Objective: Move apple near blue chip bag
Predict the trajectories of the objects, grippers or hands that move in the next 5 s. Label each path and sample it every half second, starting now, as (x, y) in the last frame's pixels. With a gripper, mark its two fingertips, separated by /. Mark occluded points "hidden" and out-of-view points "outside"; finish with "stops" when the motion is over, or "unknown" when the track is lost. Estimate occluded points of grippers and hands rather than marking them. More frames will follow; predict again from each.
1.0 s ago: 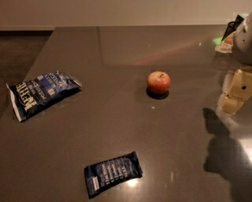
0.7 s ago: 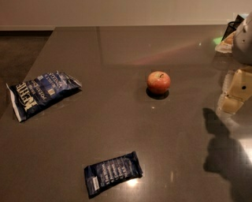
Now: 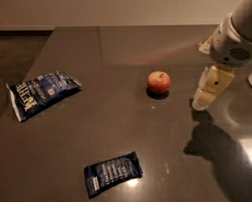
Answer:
red apple: (159, 83) (159, 83) (159, 83) (159, 83) (159, 83) (158, 82) (154, 79) (130, 76) (106, 73) (98, 77) (95, 82)
robot gripper: (197, 108)/(200, 49) (178, 103)/(188, 52) (166, 100)/(180, 54) (157, 102)/(170, 58) (151, 102)/(165, 63) (149, 95)/(156, 75) (148, 89)/(154, 74) (124, 86)/(130, 70) (100, 84)/(107, 67) (93, 88)/(100, 71) (91, 92)/(97, 76)

